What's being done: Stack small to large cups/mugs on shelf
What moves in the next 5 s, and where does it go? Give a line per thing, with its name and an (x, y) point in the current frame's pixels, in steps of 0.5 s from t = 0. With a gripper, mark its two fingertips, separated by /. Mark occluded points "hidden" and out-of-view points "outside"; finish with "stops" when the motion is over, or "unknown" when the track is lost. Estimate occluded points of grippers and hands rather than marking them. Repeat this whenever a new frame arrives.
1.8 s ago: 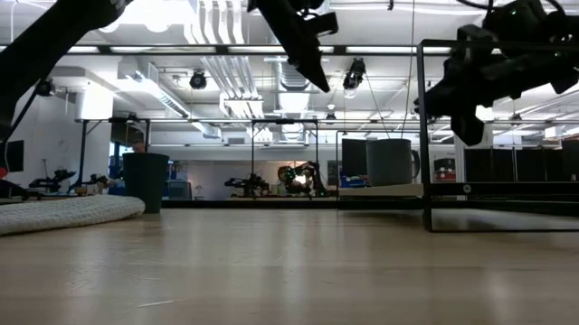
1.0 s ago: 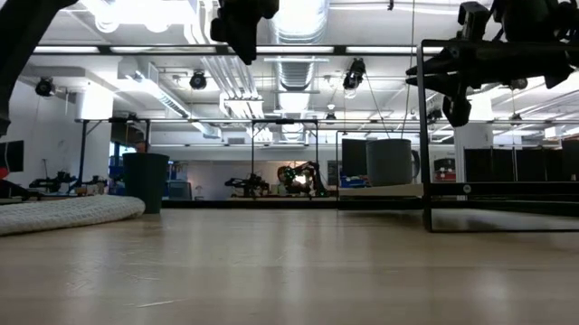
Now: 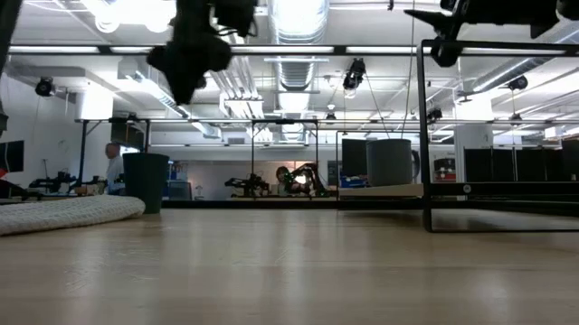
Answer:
dark green cup: (146, 183) (146, 183) (146, 183) (146, 183) (149, 182) (166, 173) (203, 153) (276, 123) (347, 97) (382, 112) (387, 136)
robot's left gripper: (180, 104)/(186, 103) (152, 124)/(159, 124) (160, 136)/(167, 137) (158, 148)/(165, 149) (153, 157)/(160, 159) (164, 158)/(165, 158) (211, 124)/(211, 124) (274, 99)/(274, 99) (336, 71)/(336, 71) (369, 84)/(369, 84) (376, 109)/(376, 109)
robot's right gripper: outside/(407, 9) outside/(407, 4) outside/(407, 4) outside/(407, 5) outside/(407, 5) outside/(407, 5) outside/(407, 5) outside/(407, 5) outside/(407, 10) (414, 4)/(410, 20) (416, 5)/(413, 20)

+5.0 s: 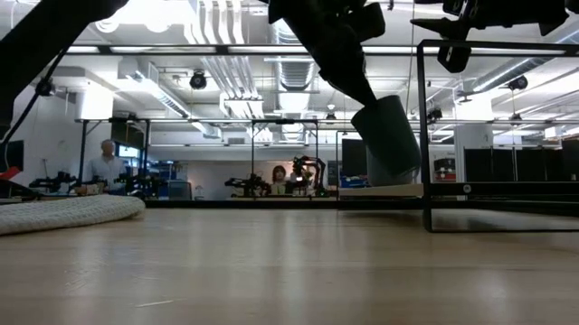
dark green cup: (387, 136) (386, 140) (393, 139) (411, 145) (410, 145) (408, 145) (411, 146) (415, 147) stops
robot's left gripper: (376, 109)/(376, 109) (375, 112)/(375, 112) (382, 108)/(382, 108) (393, 100)/(393, 100) (387, 94)/(388, 94) (368, 100)/(368, 100) (377, 119)/(377, 119) (393, 129)/(393, 129) (400, 123)/(400, 123) (381, 130)/(381, 130) (378, 121)/(378, 121)
robot's right gripper: (416, 5)/(413, 20) (416, 5)/(413, 20) (416, 4)/(413, 20) (416, 4)/(413, 20) (424, 30)/(423, 42) (408, 69)/(408, 69) (405, 80)/(405, 80) (403, 88)/(403, 88) (403, 88)/(403, 88) (424, 49)/(424, 49) outside/(521, 1)

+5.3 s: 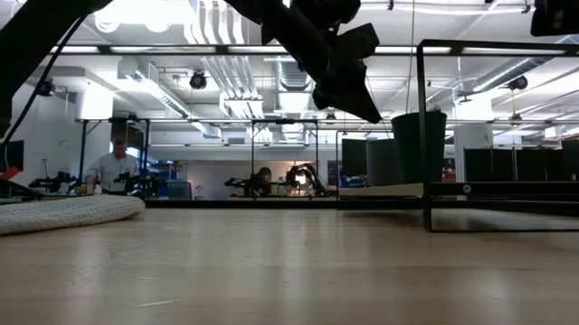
robot's left gripper: (378, 121)/(378, 121) (376, 122)/(376, 122) (373, 124)/(373, 124) (371, 125)/(371, 125) (364, 129)/(364, 129) (364, 129)/(364, 129) (362, 130)/(362, 130) (362, 130)/(362, 130) (362, 130)/(362, 130) (362, 130)/(362, 130) (362, 120)/(362, 120)
robot's right gripper: (553, 2)/(552, 10) (575, 20)/(568, 32) (562, 50)/(555, 56) (577, 37)/(569, 44) (510, 62)/(506, 63) (491, 25)/(489, 27) (523, 14)/(520, 17) outside outside outside outside

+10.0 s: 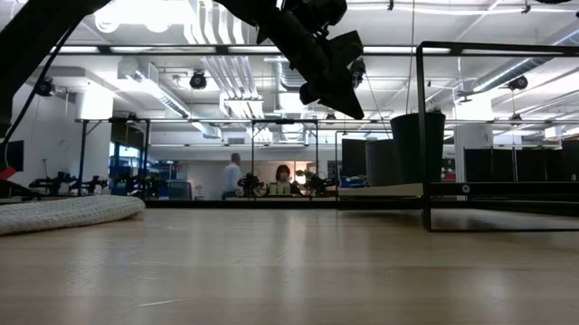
tall black cup: hidden (574, 8) hidden (449, 1) (451, 5) (457, 21) (465, 52) (473, 83) (478, 106) (478, 116) (477, 118)
robot's left gripper: (362, 117)/(362, 117) (362, 117)/(362, 117) (362, 117)/(362, 117) (362, 117)/(362, 117) (356, 94)/(356, 94) (320, 42)/(320, 42) (304, 3)/(304, 3) (301, 3)/(301, 3) outside outside outside
robot's right gripper: outside outside outside outside outside (494, 3)/(494, 3) (494, 45)/(494, 45) (492, 65)/(492, 65) (489, 82)/(489, 82) (486, 90)/(486, 90) (481, 94)/(481, 94)

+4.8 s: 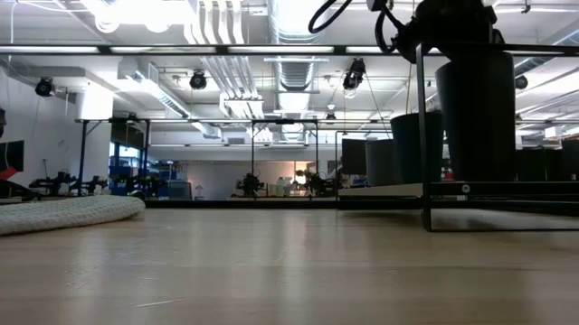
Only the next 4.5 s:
tall black cup: (477, 118) (477, 118) (472, 118) (462, 120) stops
robot's right gripper: (484, 93)/(484, 93) (480, 94)/(481, 94) (479, 94)/(479, 94) (469, 95)/(469, 95) (465, 98)/(466, 98) (466, 97)/(467, 99) (464, 94)/(464, 97) (444, 73)/(444, 76) (411, 29)/(411, 34) (397, 17)/(397, 22)

